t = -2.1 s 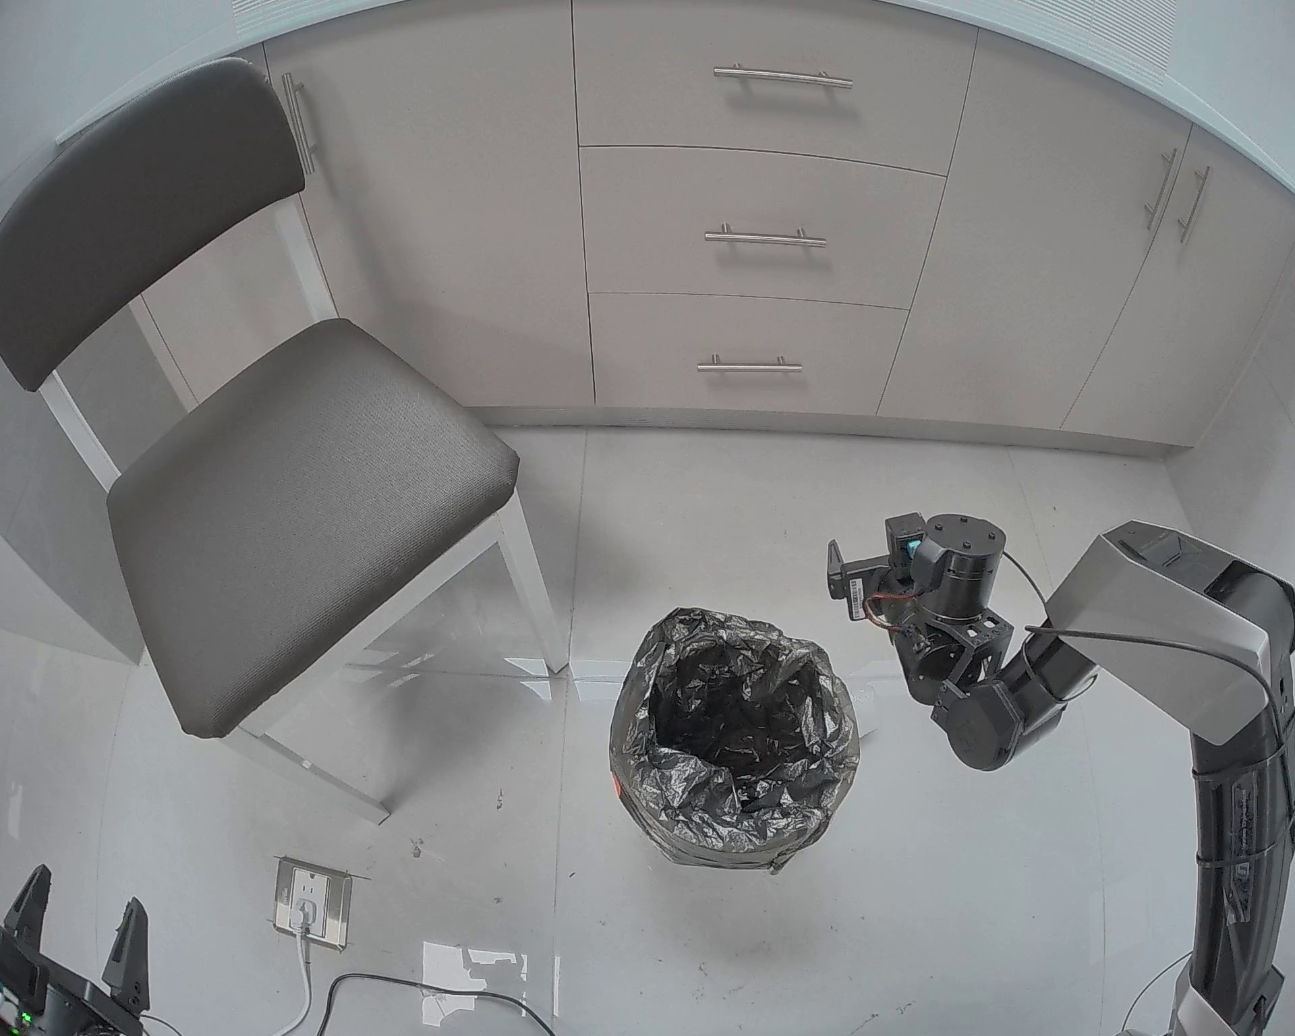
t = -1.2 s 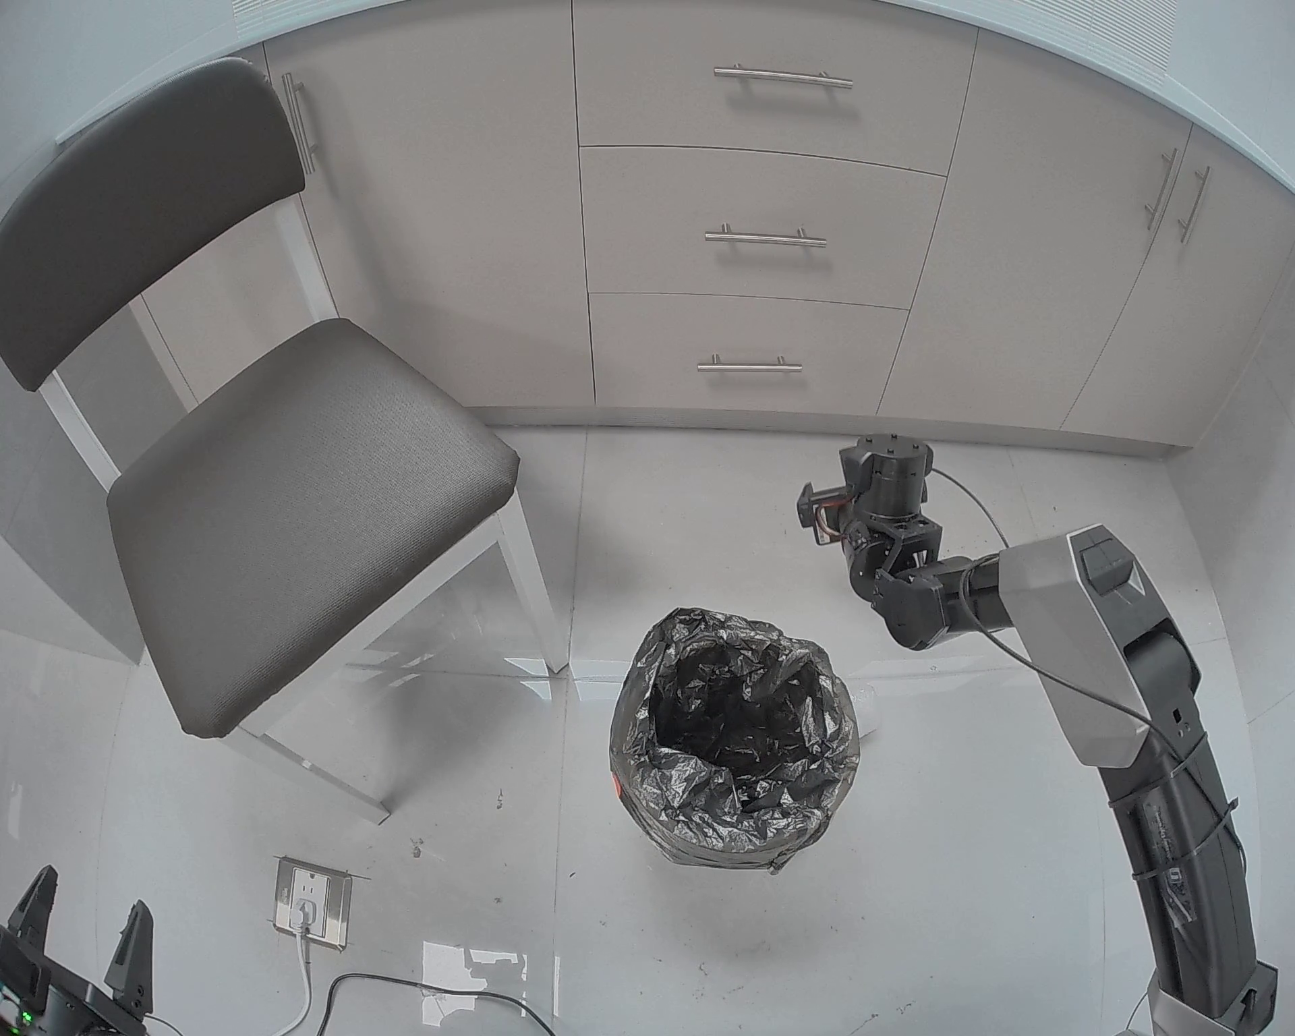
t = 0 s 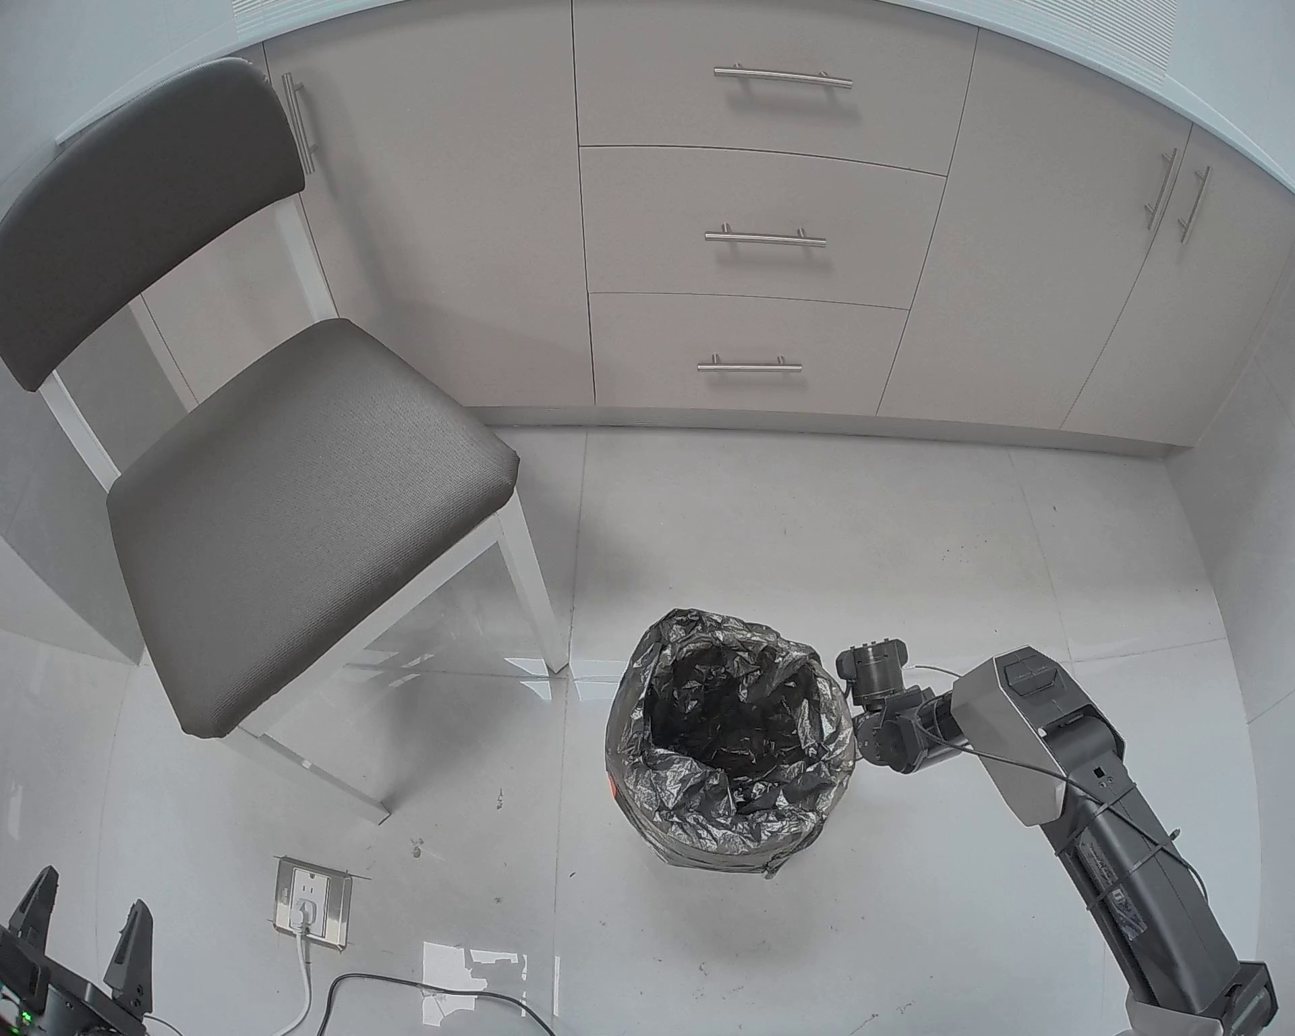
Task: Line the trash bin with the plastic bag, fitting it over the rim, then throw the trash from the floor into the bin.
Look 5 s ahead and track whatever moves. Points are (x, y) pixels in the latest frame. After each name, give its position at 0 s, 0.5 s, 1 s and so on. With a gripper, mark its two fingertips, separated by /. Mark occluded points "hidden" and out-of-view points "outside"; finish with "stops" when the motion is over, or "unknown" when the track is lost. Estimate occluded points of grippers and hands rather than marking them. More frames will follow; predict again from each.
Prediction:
clear plastic cup: hidden hidden hidden (817, 751) (817, 751) (817, 751) (817, 751) hidden (819, 769) (821, 788) (823, 807)
robot's right gripper: (860, 729)/(924, 696) (857, 743)/(920, 709) (856, 744)/(919, 710) (856, 744)/(919, 710) (854, 804)/(921, 774) (837, 819)/(911, 816) (822, 795)/(895, 797) (817, 761)/(890, 758) (818, 757)/(892, 753) (814, 764)/(888, 758) (806, 809)/(879, 795)

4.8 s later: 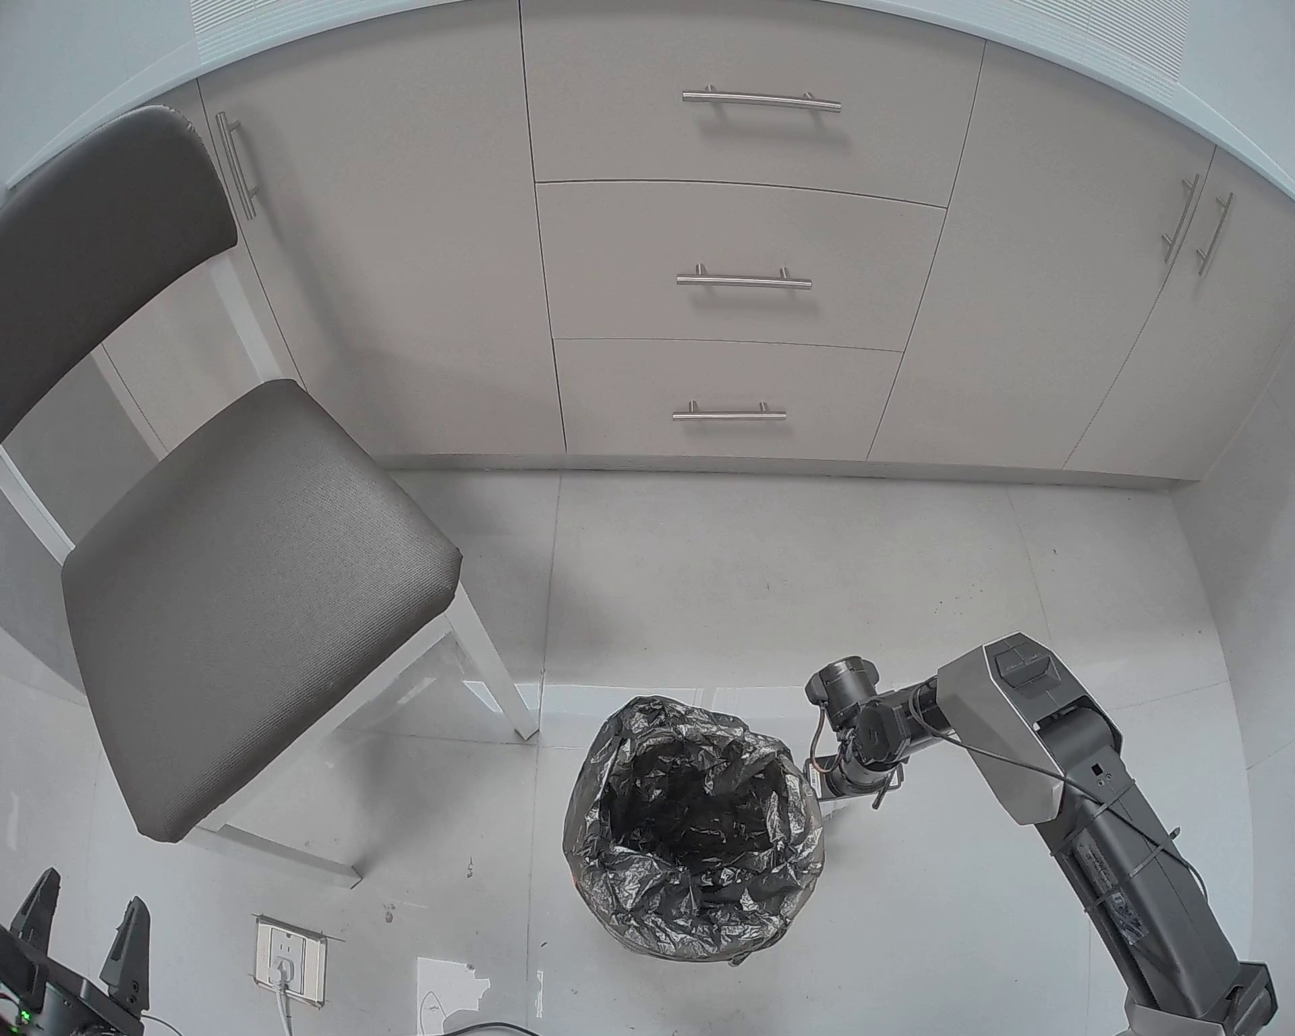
clear plastic cup: (823, 807) (823, 807) (823, 807) (823, 807) (826, 807) (836, 796) (841, 768) (838, 734) (836, 700) (803, 718) (748, 772)
robot's right gripper: (806, 793)/(879, 782) (806, 802)/(878, 789) (804, 793)/(874, 771) (808, 801)/(876, 777) (825, 797)/(861, 785) (844, 794)/(860, 788) (872, 728)/(888, 722) (902, 659)/(920, 651) (858, 643)/(879, 632) (772, 721)/(795, 706) (721, 787)/(743, 772)

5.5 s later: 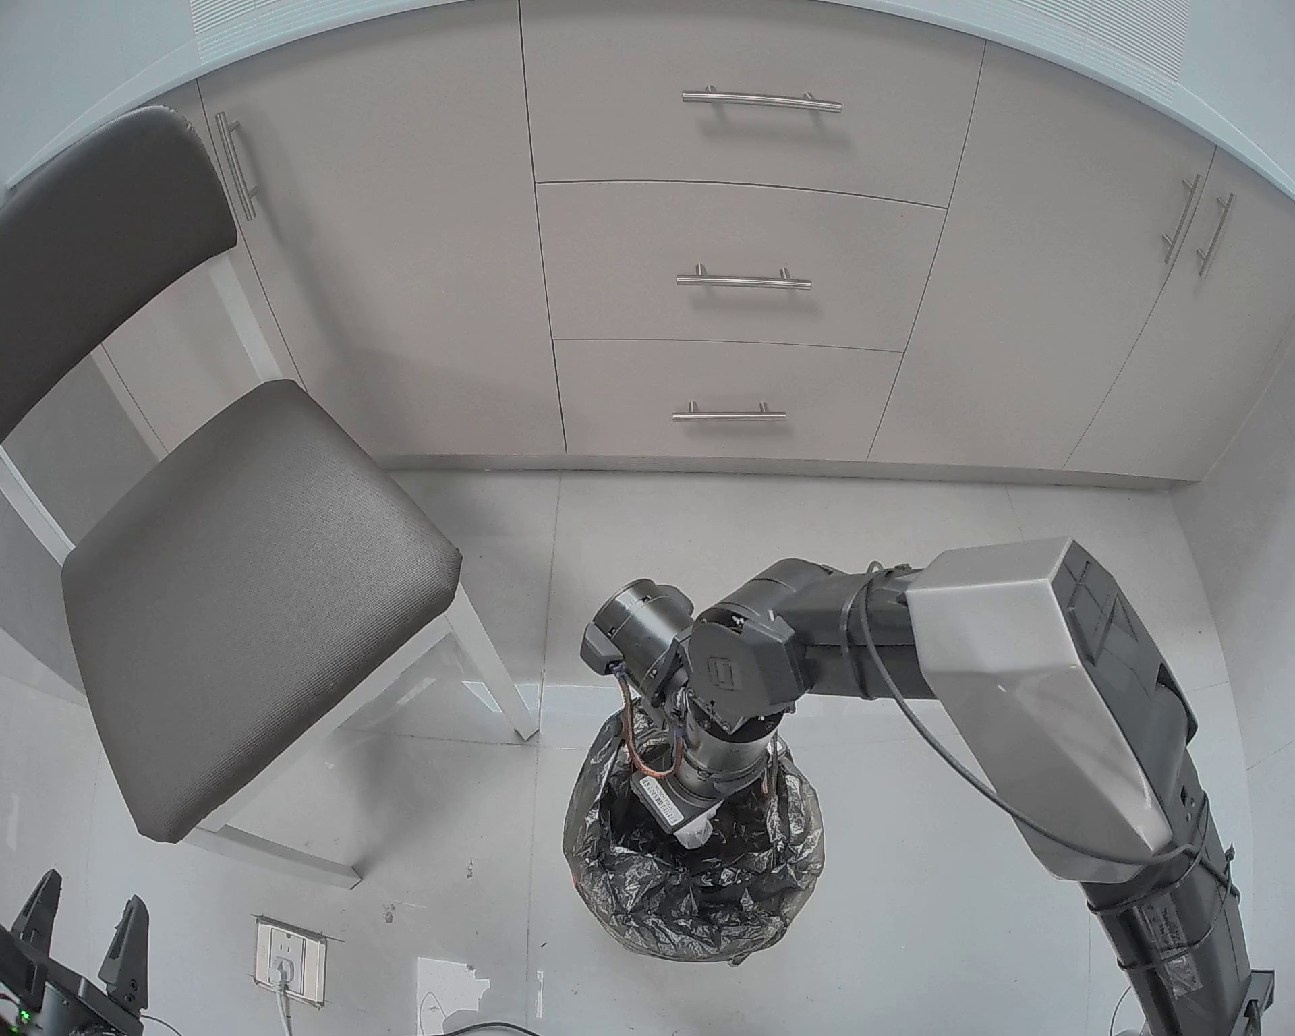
robot's left gripper: (57, 877)/(136, 901) (57, 877)/(136, 901) (57, 877)/(136, 901) (57, 877)/(136, 901) (57, 877)/(136, 901) (57, 877)/(136, 901) (57, 877)/(136, 901) (54, 876)/(132, 898) (36, 865)/(111, 879) (61, 865)/(151, 909) (73, 871)/(168, 925)
robot's right gripper: (689, 801)/(710, 787) (688, 807)/(709, 793) (690, 809)/(711, 795) (657, 833)/(746, 773) (657, 835)/(745, 775) (655, 823)/(743, 765) (705, 796)/(795, 732) (942, 664)/(1042, 602) (1221, 586)/outside outside outside

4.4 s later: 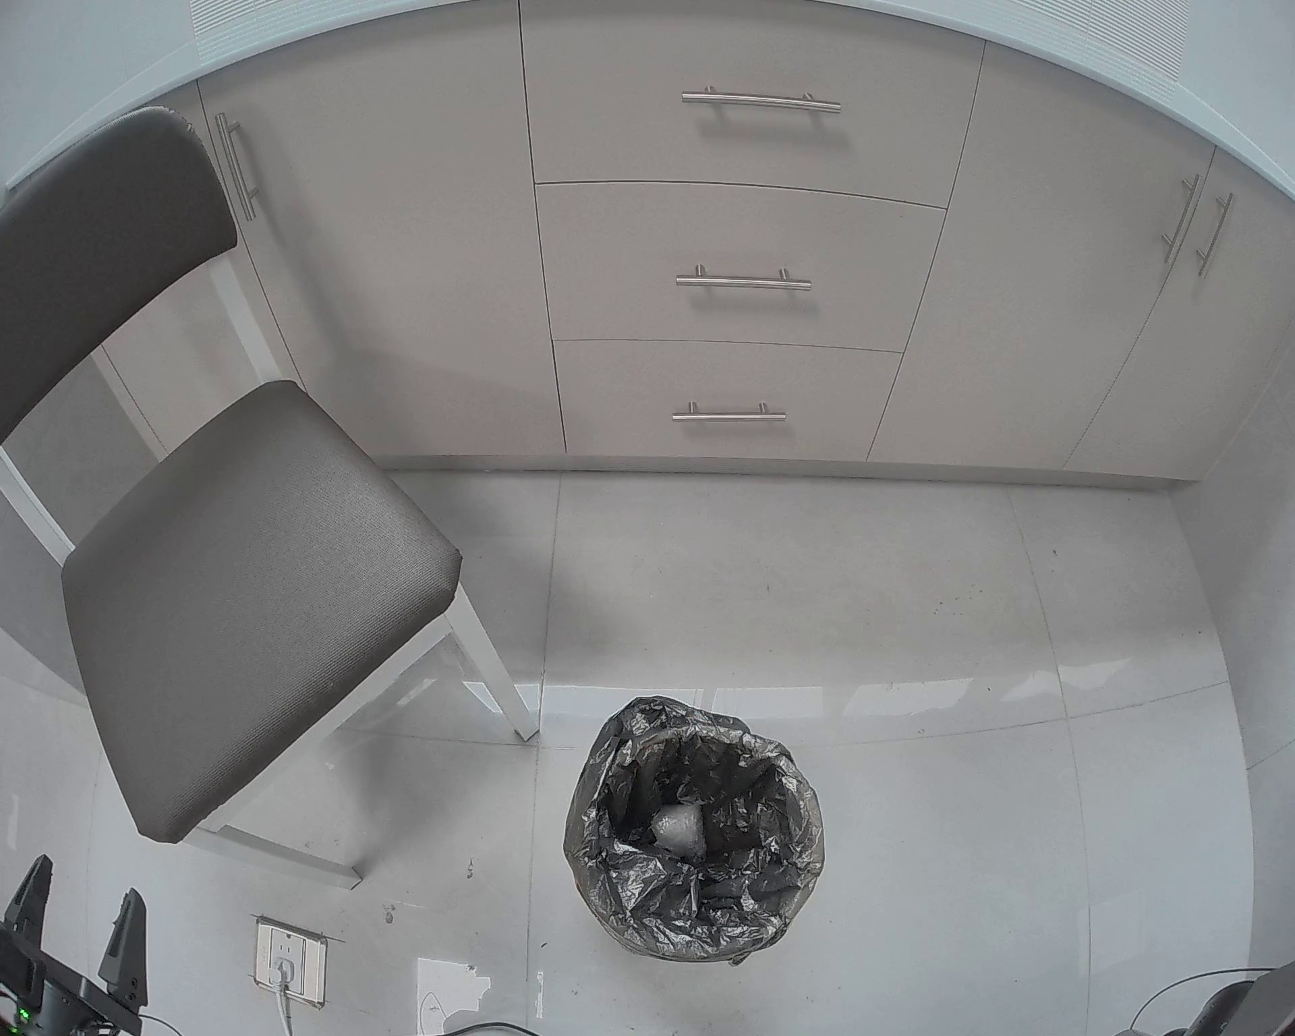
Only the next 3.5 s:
robot's left gripper: (48, 863)/(133, 894) (76, 871)/(170, 926) (59, 870)/(151, 912) stops
robot's right gripper: outside outside outside outside outside outside outside (1218, 873)/(1287, 825)

